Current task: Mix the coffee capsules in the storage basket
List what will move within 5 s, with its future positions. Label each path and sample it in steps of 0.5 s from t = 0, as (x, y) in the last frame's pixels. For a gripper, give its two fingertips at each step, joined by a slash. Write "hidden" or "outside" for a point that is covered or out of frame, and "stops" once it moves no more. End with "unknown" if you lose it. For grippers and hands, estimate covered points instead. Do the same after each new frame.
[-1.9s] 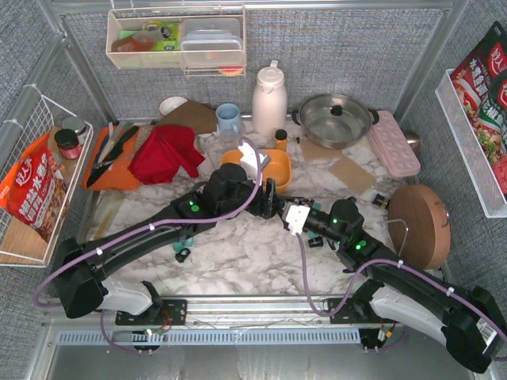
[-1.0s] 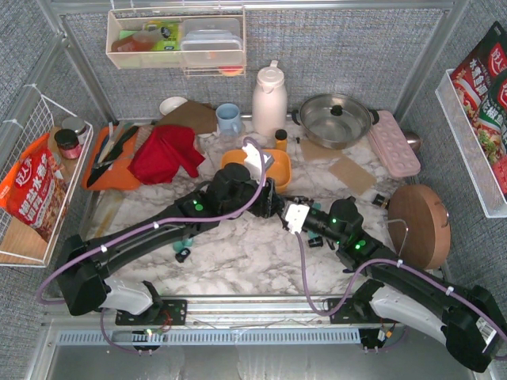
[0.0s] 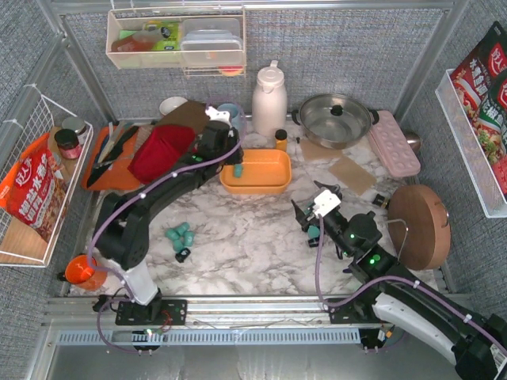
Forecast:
robot's left gripper: (232, 152)/(243, 152) (228, 159)/(244, 157) (203, 160)/(229, 156) (165, 184)/(192, 176) (165, 189)/(193, 185) (161, 193)/(189, 190) (161, 193)/(189, 190) (161, 193)/(189, 190) (161, 193)/(189, 190) (164, 194)/(192, 191) (201, 186)/(225, 190)
robot's right gripper: (292, 199)/(313, 182) (297, 195)/(319, 181) (294, 195)/(317, 181) (290, 183)/(317, 175) (316, 205)/(343, 208) (310, 225)/(331, 225) (306, 233)/(323, 232) (304, 232)/(319, 232) (307, 230)/(318, 230) (308, 222)/(319, 221) (307, 192)/(318, 189)

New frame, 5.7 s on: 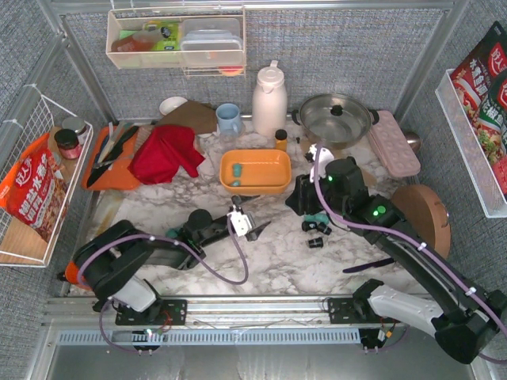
teal coffee capsule: hidden (282, 214) hidden hidden hidden (247, 165) hidden hidden (280, 176) stops
robot's left gripper: (260, 197)/(272, 222) (273, 192)/(283, 217) (279, 200)/(286, 221) (281, 202)/(286, 218) (282, 205)/(286, 215) (264, 186)/(271, 194) (238, 158)/(248, 160) (233, 164)/(247, 165) (220, 162)/(241, 165) (214, 172)/(236, 177) (214, 175)/(236, 180)
robot's right gripper: (287, 201)/(296, 197) (281, 212)/(289, 209) (279, 210)/(287, 206) (278, 210)/(286, 206) (274, 210)/(290, 204) (290, 200)/(311, 193) (305, 204)/(329, 200) (307, 212)/(329, 209) (317, 227)/(334, 228) (318, 222)/(334, 229) (319, 226)/(331, 231)

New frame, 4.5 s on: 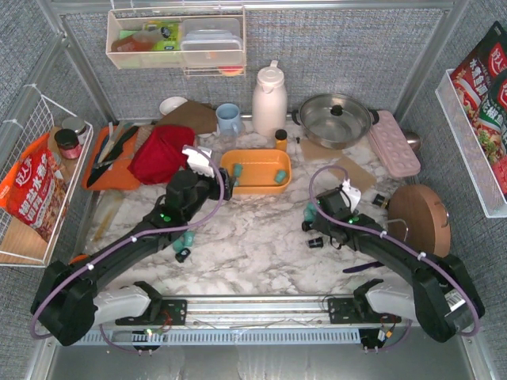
black coffee capsule: hidden hidden hidden (300, 203) (275, 214) (272, 214) (271, 207) (269, 207) (266, 203) (256, 184) (245, 164)
robot's left gripper: (214, 172)/(236, 177) (215, 175)/(236, 180) (216, 175)/(238, 181) (234, 193)/(250, 212) (248, 195)/(260, 223) (245, 193)/(259, 204) (256, 198)/(266, 202) (265, 201)/(274, 206) (272, 203)/(277, 207) (273, 201)/(278, 203) (245, 162)/(251, 163)
robot's right gripper: (317, 222)/(334, 229) (319, 226)/(331, 231) (319, 219)/(331, 222) (296, 202)/(307, 198) (272, 222)/(275, 209) (269, 220)/(269, 206) (268, 214)/(269, 200) (268, 215)/(269, 201) (267, 214)/(267, 200) (268, 216)/(271, 193) (280, 209)/(294, 181)

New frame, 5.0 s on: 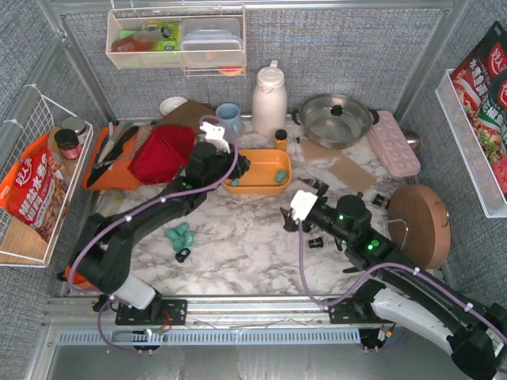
black coffee capsule: (245, 163) hidden (244, 175) (244, 175) (244, 175) (244, 175) (244, 175) (244, 175) (244, 175) (244, 175) hidden
black coffee capsule: (315, 242) (315, 242) (315, 242) hidden hidden hidden hidden hidden (272, 206) stops
robot's left gripper: (243, 161)/(250, 161) (246, 159)/(252, 159) (235, 160)/(258, 162) (210, 165)/(235, 166) (189, 178)/(215, 176) (190, 181)/(215, 179) (194, 178)/(219, 176) (219, 177)/(238, 180) (250, 192)/(263, 199) (262, 201)/(273, 210) (267, 199)/(277, 208)
robot's right gripper: (281, 206)/(297, 179) (325, 187)/(355, 186) (321, 221)/(349, 225) (310, 243)/(334, 244) (302, 242)/(320, 239) (305, 244)/(320, 241) (304, 239)/(316, 236) (282, 217)/(291, 207) (268, 212)/(272, 199) stops

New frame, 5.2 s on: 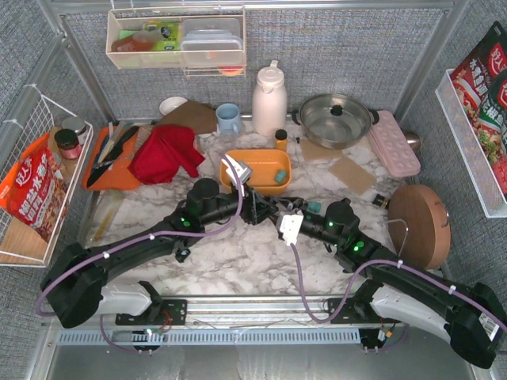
black coffee capsule: (273, 206) (270, 199) (264, 186) hidden (259, 177) stops
robot's left gripper: (270, 200)/(279, 208) (274, 201)/(279, 206) (254, 175)/(262, 177) (246, 159)/(254, 160) (241, 170)/(258, 170) (218, 165)/(244, 166) (189, 173)/(216, 176) (184, 178)/(212, 180) stops
robot's right gripper: (266, 212)/(270, 198) (266, 216)/(273, 193) (276, 210)/(293, 183) (318, 192)/(348, 190) (315, 208)/(344, 208) (305, 223)/(328, 222) (295, 225)/(318, 226) (299, 221)/(320, 218) (294, 225)/(312, 221) (299, 226)/(310, 224) (297, 220)/(308, 217)

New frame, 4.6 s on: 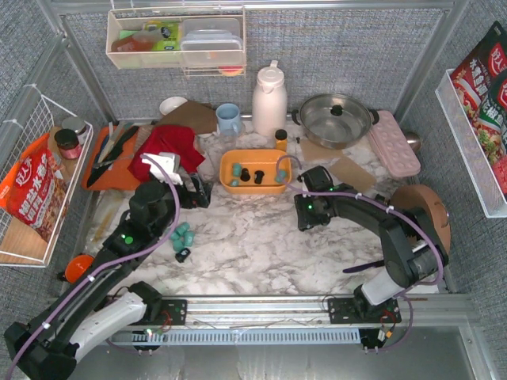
black coffee capsule: (306, 226) hidden (279, 213) (270, 211) (271, 209) (271, 208) (270, 206) (269, 204) (262, 186) hidden hidden
robot's left gripper: (184, 178)/(212, 181) (187, 178)/(214, 181) (204, 175)/(229, 179) (231, 179)/(252, 183) (260, 193)/(274, 200) (266, 202)/(276, 209) (271, 201)/(278, 206) (271, 201)/(277, 205) (267, 193)/(273, 196) (244, 156)/(251, 157) (252, 154)/(260, 155)
robot's right gripper: (300, 225)/(310, 223) (294, 218)/(305, 213) (277, 215)/(285, 203) (263, 220)/(267, 207) (267, 214)/(271, 201) (267, 213)/(272, 200) (265, 213)/(270, 200) (264, 214)/(270, 198) (268, 215)/(279, 191) (292, 199)/(319, 181) (327, 189)/(357, 193)

